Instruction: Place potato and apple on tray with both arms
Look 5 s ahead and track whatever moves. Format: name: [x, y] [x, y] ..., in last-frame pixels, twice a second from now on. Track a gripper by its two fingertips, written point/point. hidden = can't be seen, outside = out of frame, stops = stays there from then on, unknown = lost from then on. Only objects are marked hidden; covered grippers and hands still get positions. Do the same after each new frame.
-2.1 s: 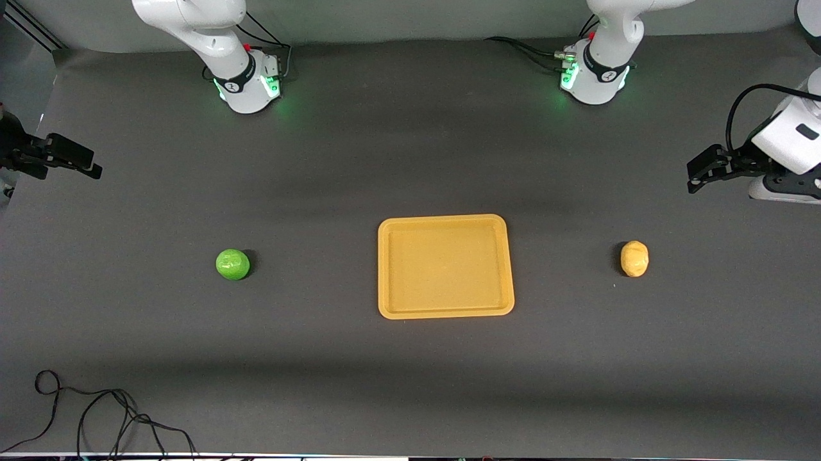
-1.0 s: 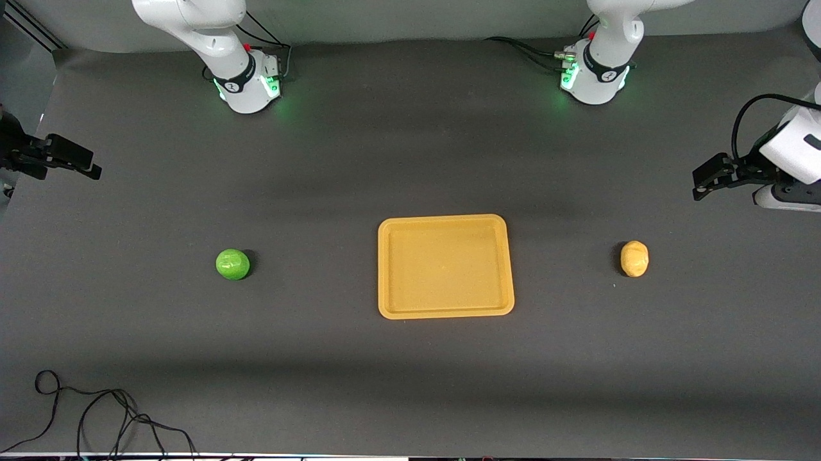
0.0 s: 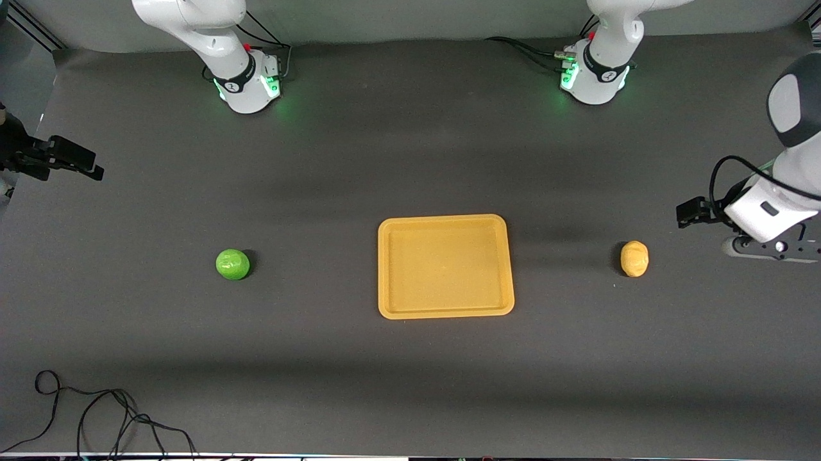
robot's left gripper: [682, 224]/[732, 228] [664, 246]/[709, 250] [646, 266]/[688, 270] [628, 264]/[665, 268] [619, 260]/[654, 264] [623, 260]/[655, 263] [626, 261]/[650, 263] [629, 264]/[653, 267] [629, 264]/[653, 267] [636, 265]/[663, 268] [621, 268]/[650, 272]
robot's right gripper: [51, 176]/[100, 176] [62, 192]/[111, 192] [97, 214]/[143, 213] [113, 235]/[156, 233] [120, 245]/[162, 243] [135, 257]/[175, 255] [148, 265]/[185, 264] [164, 271]/[199, 269] [190, 265]/[223, 262] stops

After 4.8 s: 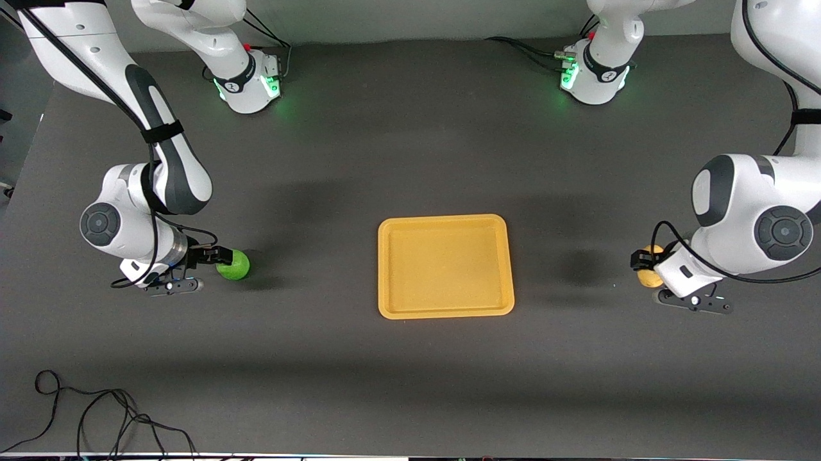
green apple: [232, 264] [232, 264] [232, 264] [232, 265] [245, 267] [274, 271] [303, 275] [338, 278] [421, 270] [437, 266] [431, 269]
yellow potato: [652, 266] [572, 259] hidden hidden hidden hidden hidden [485, 262] stops
robot's left gripper: [637, 267]/[665, 271] [567, 261]/[596, 264] [478, 263]/[504, 264] [465, 263]/[488, 263] [473, 267]/[496, 266] [475, 264]/[498, 264] [472, 265]/[506, 264] [501, 280]/[539, 276] [590, 293]/[637, 293] [661, 264]/[711, 264] [690, 232]/[740, 228]
robot's right gripper: [195, 265]/[228, 262] [198, 264]/[231, 261] [208, 265]/[240, 261] [217, 267]/[246, 263] [214, 268]/[240, 265] [224, 273]/[253, 270] [288, 277]/[317, 276] [322, 277]/[352, 278] [405, 269]/[433, 271] [423, 266]/[451, 266] [417, 270]/[444, 269]

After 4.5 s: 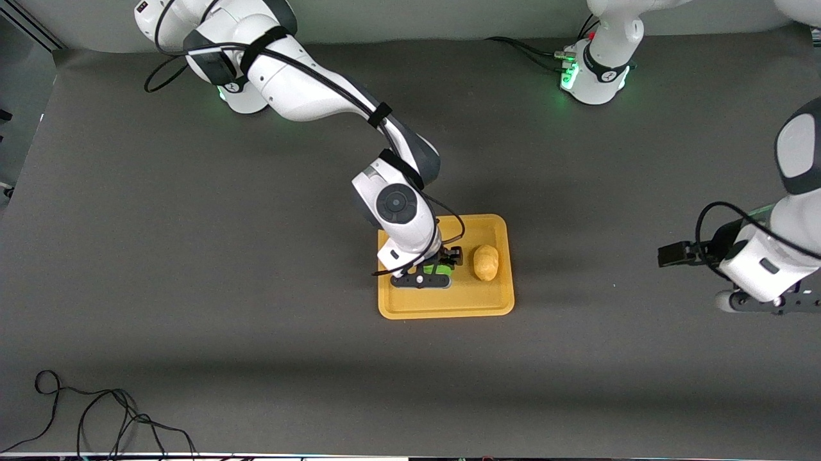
robot's left gripper: [662, 262]/[712, 262] [689, 231]/[740, 227] [690, 192]/[743, 187] [692, 198]/[748, 196] stops
robot's right gripper: [423, 266]/[451, 266] [417, 269]/[444, 269] [418, 267]/[445, 268] [417, 267]/[444, 267] [412, 269]/[445, 270] [406, 276]/[444, 278] [321, 273]/[363, 283] [195, 257]/[242, 260] [85, 190]/[136, 194] [41, 189]/[91, 190] [38, 188]/[88, 186]

